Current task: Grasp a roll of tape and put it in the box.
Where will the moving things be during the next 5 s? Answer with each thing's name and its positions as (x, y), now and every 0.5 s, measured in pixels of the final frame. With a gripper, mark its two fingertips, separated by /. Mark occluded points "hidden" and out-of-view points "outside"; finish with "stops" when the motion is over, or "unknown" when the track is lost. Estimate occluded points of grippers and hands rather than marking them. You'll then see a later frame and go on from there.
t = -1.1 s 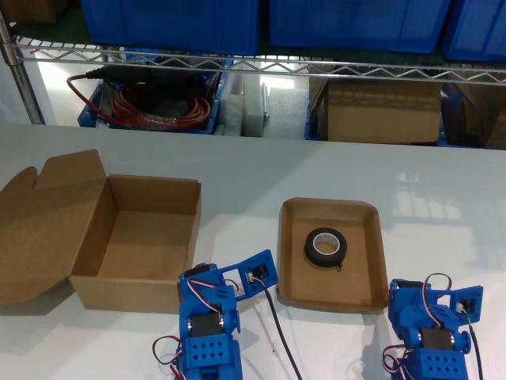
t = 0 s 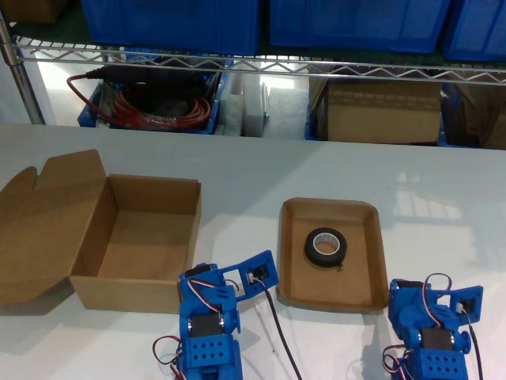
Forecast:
black tape roll: (326, 247) (326, 247) (326, 247) (326, 247) (326, 247) (326, 247) (325, 248) (324, 250) (310, 236) (244, 165) (130, 180)
left gripper: (201, 277)/(199, 272) (211, 263)/(210, 258) (220, 248)/(221, 243) (274, 230)/(277, 220) (309, 245)/(321, 224) (323, 247)/(334, 225) (324, 247)/(334, 228) (325, 244)/(330, 234) (311, 230)/(316, 220) (244, 161)/(245, 151) (128, 176)/(125, 166)

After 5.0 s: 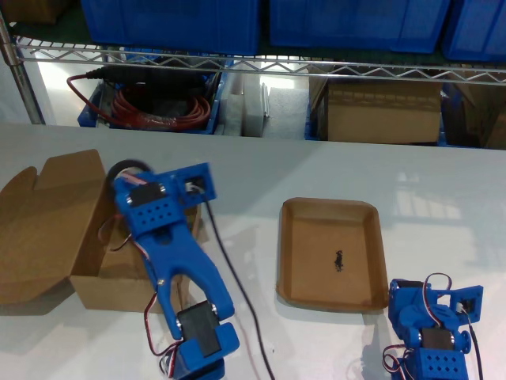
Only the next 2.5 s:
black tape roll: (130, 180) (125, 196) (131, 248) stops
left gripper: (128, 176)/(125, 166) (124, 192)/(120, 181) (132, 200)/(123, 182) (217, 245)/(216, 234) (217, 274)/(217, 268) (217, 274)/(217, 268)

